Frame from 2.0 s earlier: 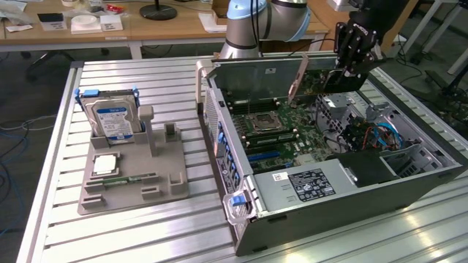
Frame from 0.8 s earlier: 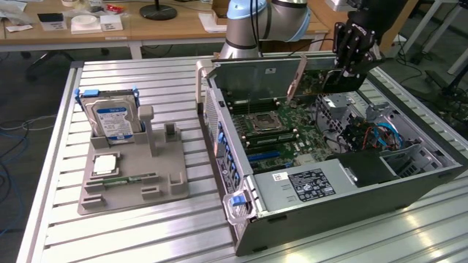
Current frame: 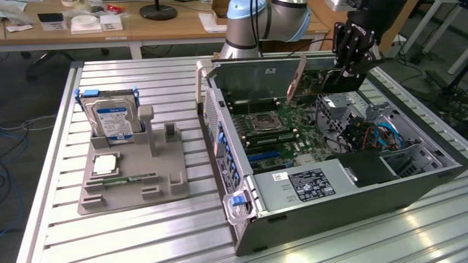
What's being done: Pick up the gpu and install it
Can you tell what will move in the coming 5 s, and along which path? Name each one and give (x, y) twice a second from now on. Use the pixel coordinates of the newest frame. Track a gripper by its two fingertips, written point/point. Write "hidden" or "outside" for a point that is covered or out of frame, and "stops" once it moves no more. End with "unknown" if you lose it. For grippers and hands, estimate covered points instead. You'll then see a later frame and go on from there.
graphics card: (327, 80) (327, 81) (326, 81) (326, 81) (326, 81) (326, 82) (326, 83) (325, 84) (323, 87) (321, 90) (320, 94)
gripper: (335, 78)/(339, 83) (335, 78)/(338, 83) (334, 78)/(338, 83) (334, 78)/(338, 83) (334, 78)/(338, 83) (334, 78)/(338, 83) (335, 80)/(338, 85) (334, 81)/(337, 86) (332, 83)/(336, 88) (330, 87)/(334, 92) (328, 90)/(331, 95)

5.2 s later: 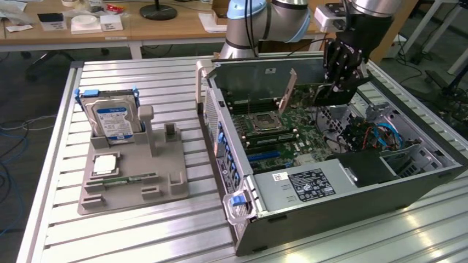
graphics card: (319, 95) (316, 97) (316, 97) (316, 97) (316, 97) (314, 99) (313, 101) (311, 103) (307, 106) (303, 109) (300, 112)
gripper: (326, 92)/(330, 97) (324, 94)/(328, 99) (324, 94)/(328, 99) (324, 94)/(328, 99) (324, 94)/(327, 100) (322, 95)/(325, 100) (322, 97)/(325, 103) (321, 99)/(324, 105) (316, 103)/(319, 108) (310, 106)/(313, 112) (309, 107)/(312, 113)

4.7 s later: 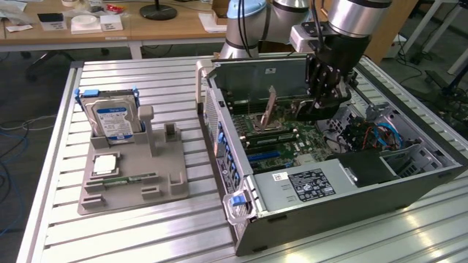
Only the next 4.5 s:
graphics card: (301, 110) (299, 113) (297, 115) (295, 117) (293, 120) (291, 122) (289, 124) (285, 126) (284, 129) (282, 133)
gripper: (309, 107)/(312, 113) (309, 107)/(312, 113) (306, 111)/(309, 116) (304, 114)/(307, 120) (301, 117)/(304, 123) (299, 119)/(302, 125) (298, 120)/(301, 126) (294, 122)/(296, 128) (293, 125)/(296, 131) (291, 128)/(293, 134)

